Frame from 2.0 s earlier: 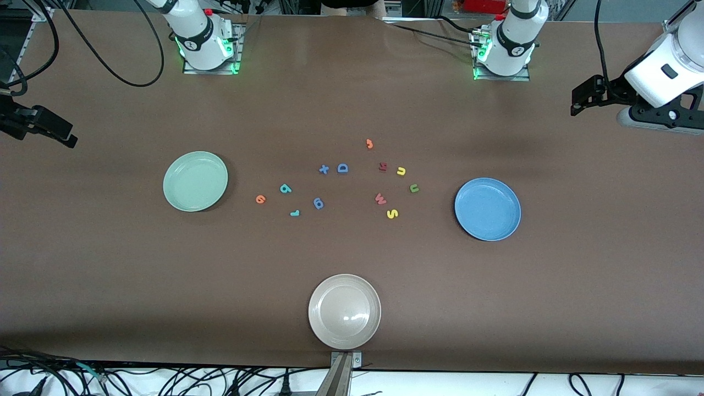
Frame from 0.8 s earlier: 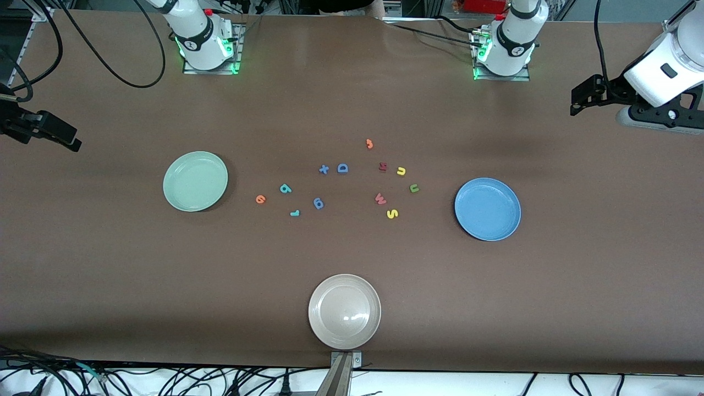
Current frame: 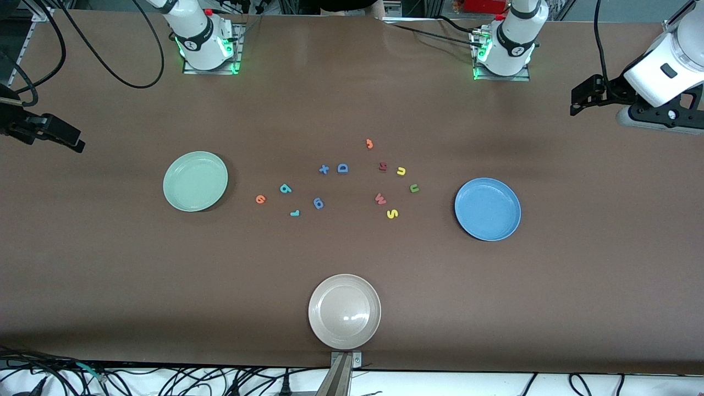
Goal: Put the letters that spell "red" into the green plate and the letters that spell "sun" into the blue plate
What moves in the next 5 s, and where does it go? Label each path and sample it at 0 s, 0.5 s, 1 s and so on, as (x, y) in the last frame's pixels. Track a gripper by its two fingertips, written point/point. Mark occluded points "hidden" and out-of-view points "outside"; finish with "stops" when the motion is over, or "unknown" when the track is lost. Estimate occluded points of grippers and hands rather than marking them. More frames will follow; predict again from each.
robot's right gripper: (36, 141)/(81, 149) (38, 141)/(83, 149) (36, 142)/(81, 150) (42, 144)/(86, 152) (51, 146)/(93, 153) (53, 148)/(96, 155) (52, 148)/(95, 155) (52, 148)/(95, 155) (52, 148)/(95, 156) (53, 149)/(96, 156) (61, 149)/(104, 156)

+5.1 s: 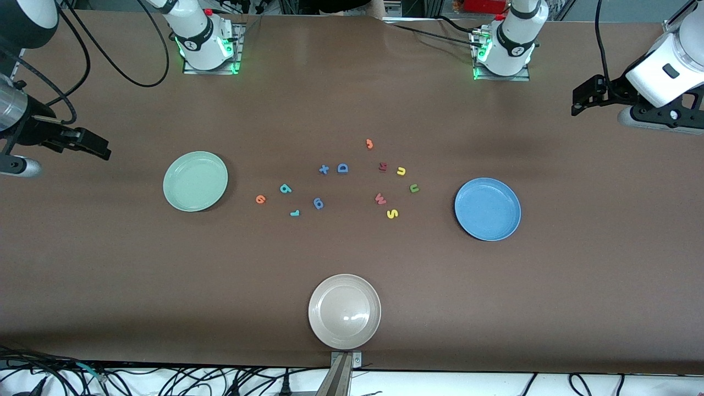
teal letter d: (285, 188) (285, 188) (285, 188) (285, 188) (285, 188) hidden hidden hidden (311, 167) stops
robot's left gripper: (574, 111)/(618, 117) (574, 110)/(618, 115) (565, 119)/(608, 125) (527, 150)/(565, 159) (462, 184)/(494, 195) (435, 193)/(463, 205) (427, 198)/(454, 210) (401, 190)/(429, 196) (400, 188)/(428, 192) stops
robot's right gripper: (64, 149)/(106, 156) (107, 151)/(147, 161) (151, 157)/(188, 170) (230, 167)/(261, 183) (257, 177)/(284, 193) (270, 181)/(293, 195) (273, 185)/(294, 198) (279, 189)/(290, 196) (285, 193)/(285, 193) (285, 193)/(285, 193) (278, 188)/(279, 189)

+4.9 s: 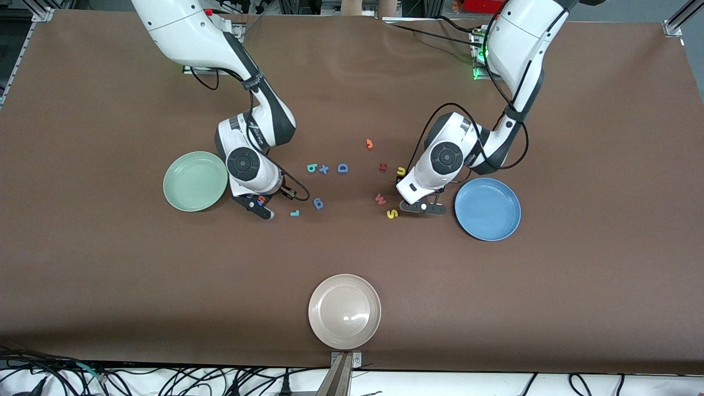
robot's left gripper: (403, 189)/(422, 192) (408, 190)/(416, 191) (412, 191)/(420, 192) (453, 209)/(462, 212) (497, 221)/(507, 227) (475, 213)/(500, 230) (440, 207)/(468, 218) (398, 206)/(428, 207) (387, 220)/(415, 217) (380, 214)/(408, 211) (385, 214)/(402, 213)
robot's right gripper: (282, 190)/(282, 190) (264, 181)/(264, 181) (232, 168)/(232, 168) (198, 164)/(201, 166) (185, 159)/(212, 171) (186, 164)/(219, 178) (214, 186)/(244, 198) (238, 194)/(264, 204) (247, 196)/(272, 206) (256, 202)/(266, 206) (257, 202)/(266, 205)

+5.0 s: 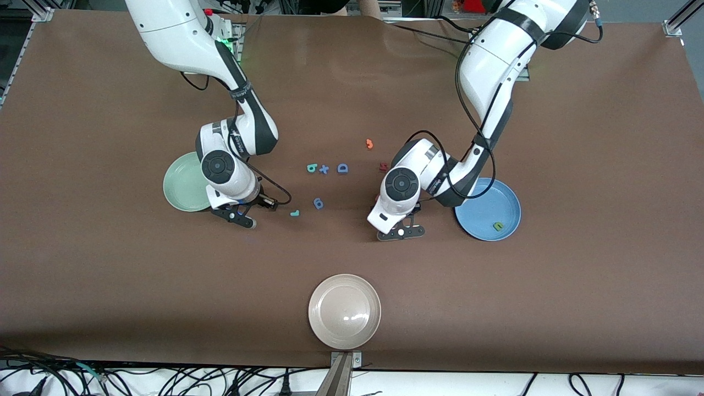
robot's left gripper: (386, 214)/(401, 213) (389, 215)/(400, 213) (417, 222)/(429, 222) (459, 215)/(470, 218) (469, 204)/(486, 209) (442, 192)/(470, 201) (404, 173)/(433, 178) (394, 165)/(421, 169) (392, 166)/(418, 170) stops
robot's right gripper: (257, 201)/(266, 205) (223, 187)/(233, 191) (180, 179)/(190, 182) (183, 175)/(193, 178) (183, 174)/(194, 177) (173, 175)/(200, 181) (168, 179)/(198, 188) (230, 192)/(257, 205) (273, 210)/(295, 227) (281, 209)/(301, 226) (284, 208)/(303, 225)

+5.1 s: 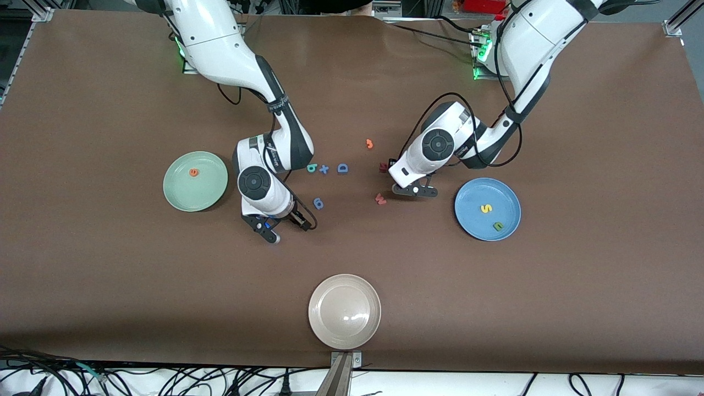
robot's left gripper: (396, 170)/(415, 173) (394, 171)/(413, 173) (397, 171)/(406, 171) (404, 170)/(413, 171) (443, 183)/(453, 186) (488, 200)/(496, 205) (486, 196)/(494, 201) (475, 193)/(498, 207) (472, 193)/(500, 212) (498, 178)/(536, 195) (548, 166)/(594, 176)
robot's right gripper: (284, 208)/(303, 224) (290, 213)/(301, 222) (294, 216)/(298, 220) (289, 213)/(293, 216) (236, 193)/(242, 197) (173, 187)/(179, 189) (198, 189)/(203, 190) (201, 188)/(209, 191) (196, 183)/(221, 191) (230, 172)/(255, 185) (272, 165)/(298, 177)

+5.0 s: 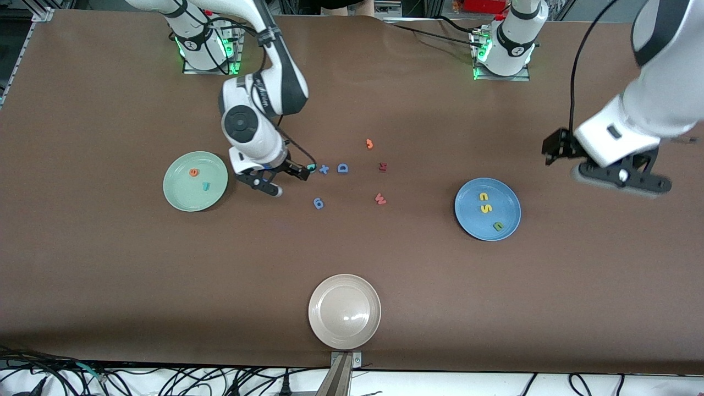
robot's left gripper: (549, 161)/(595, 171) (541, 134)/(585, 143) (553, 116)/(599, 124) (571, 121)/(617, 127) (569, 121)/(615, 127) (569, 121)/(615, 127) (566, 120)/(611, 127) (557, 119)/(602, 126) stops
robot's right gripper: (274, 165)/(300, 177) (288, 166)/(314, 177) (291, 162)/(316, 172) (292, 159)/(316, 169) (296, 161)/(314, 168) (301, 163)/(310, 167) (301, 163)/(309, 167) (268, 158)/(277, 162) (204, 159)/(214, 163) (168, 170)/(178, 172) (171, 181)/(180, 183)

